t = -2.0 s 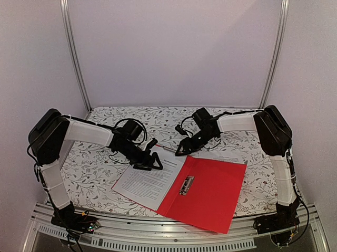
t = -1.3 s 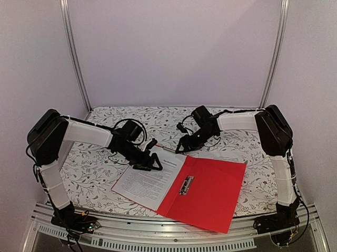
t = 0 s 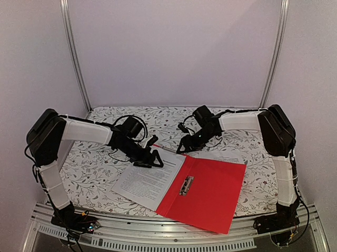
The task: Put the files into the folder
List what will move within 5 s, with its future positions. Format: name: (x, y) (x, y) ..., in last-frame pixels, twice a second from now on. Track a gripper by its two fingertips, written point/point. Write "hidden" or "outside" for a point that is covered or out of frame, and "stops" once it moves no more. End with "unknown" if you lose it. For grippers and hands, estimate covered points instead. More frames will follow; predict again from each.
right gripper: (176, 153)/(188, 151) (176, 153)/(188, 151) (175, 153)/(187, 152) (175, 153)/(187, 152) (174, 154)/(186, 152) (173, 153)/(185, 151) (167, 146)/(178, 146) (169, 151)/(179, 152) (166, 159)/(176, 159) (166, 163)/(176, 163) (168, 165)/(177, 165)

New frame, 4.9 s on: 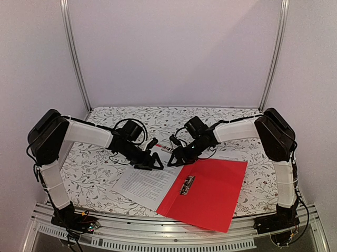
red folder: (184, 185) (185, 184) (186, 182) (186, 181) (186, 181) (186, 181) (186, 181) (186, 181) (187, 181) (192, 182) (194, 182)
white printed sheet: (151, 178) (151, 176) (153, 174) (154, 171) (154, 170) (155, 169) (155, 169) (155, 169) (155, 170) (158, 178) (161, 181)
left gripper: (152, 170)/(164, 169) (148, 155)/(161, 152) (148, 143)/(161, 139) (149, 137)/(161, 132) (149, 141)/(162, 137) (148, 144)/(162, 141) (145, 141)/(158, 137) (143, 147)/(156, 142) (139, 153)/(152, 149) (137, 167)/(151, 164) (133, 165)/(149, 164)
right gripper: (167, 165)/(177, 165) (168, 165)/(176, 164) (171, 163)/(177, 163) (173, 162)/(178, 161) (172, 159)/(180, 158) (173, 154)/(182, 154) (183, 154)/(195, 153) (201, 153)/(215, 152) (208, 151)/(222, 150) (204, 147)/(218, 145) (199, 144)/(213, 143)

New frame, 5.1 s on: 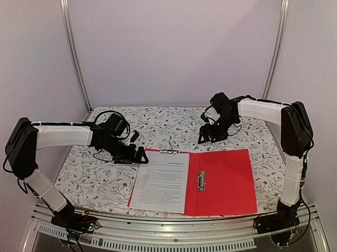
left gripper: (132, 163)/(148, 163) (145, 158)/(161, 157) (154, 157)/(168, 156) (156, 158)/(171, 157) (158, 159)/(172, 157) (158, 159)/(173, 157) (159, 159)/(173, 157) (159, 159)/(173, 157) (159, 159)/(174, 157) (159, 157)/(174, 156) (158, 150)/(172, 148)
right gripper: (198, 143)/(212, 142) (197, 145)/(210, 144) (196, 146)/(209, 145) (195, 146)/(209, 145) (194, 146)/(207, 146) (188, 153)/(201, 154) (184, 157)/(196, 158) (183, 157)/(195, 158) (183, 157)/(195, 158) (183, 157)/(195, 158) (180, 159)/(191, 160)

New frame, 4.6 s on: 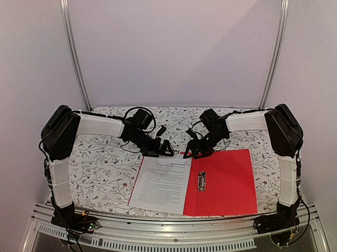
left gripper: (159, 156)/(174, 155) (158, 148)/(172, 146) (156, 139)/(170, 136) (156, 132)/(168, 129) (159, 138)/(168, 136) (164, 143)/(171, 142) (167, 142)/(170, 141) (167, 144)/(170, 143) (164, 146)/(166, 145) (162, 147)/(164, 146) (162, 148)/(164, 146)
right gripper: (183, 157)/(195, 158) (179, 160)/(190, 160) (174, 163)/(185, 162) (171, 165)/(181, 164) stops

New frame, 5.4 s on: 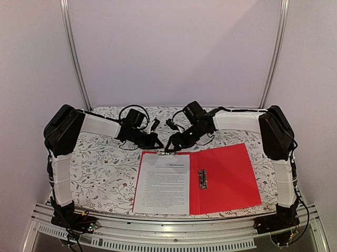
red folder: (195, 180) (195, 180) (195, 180) (195, 180) (194, 181) (192, 184) (192, 184) (190, 185) (186, 188) (183, 190) (183, 191)
white printed sheet: (163, 184) (163, 184) (163, 184) (163, 184) (162, 184) (159, 183) (158, 184) (157, 184) (154, 184) (151, 183) (151, 183)
right gripper: (165, 151)/(175, 150) (174, 153)/(181, 154) (173, 156)/(178, 155) stops

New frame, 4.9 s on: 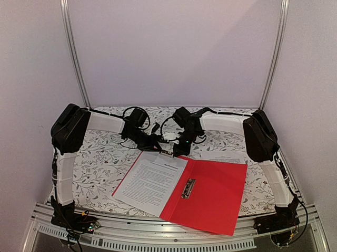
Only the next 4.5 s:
red folder: (183, 191) (182, 192) (182, 194) (182, 195) (182, 194) (179, 187) (178, 184) stops
white printed sheet: (151, 183) (151, 183) (150, 185) (150, 187) (149, 186) (147, 181) (146, 179) stops
left gripper: (160, 151)/(162, 150) (160, 151)/(162, 150) (160, 153)/(162, 152) (160, 155)/(162, 154) (154, 156)/(160, 154) (139, 152)/(149, 150) (127, 153)/(140, 149) (121, 160)/(136, 156) (127, 175)/(141, 175) (138, 178)/(147, 175)
right gripper: (173, 156)/(176, 155) (174, 157)/(177, 156) (173, 158)/(176, 157) (173, 160)/(176, 159) (172, 159)/(175, 158) (168, 154)/(171, 153) (169, 151)/(175, 152) (178, 150)/(186, 152) (198, 154)/(206, 152) (207, 158)/(221, 155)

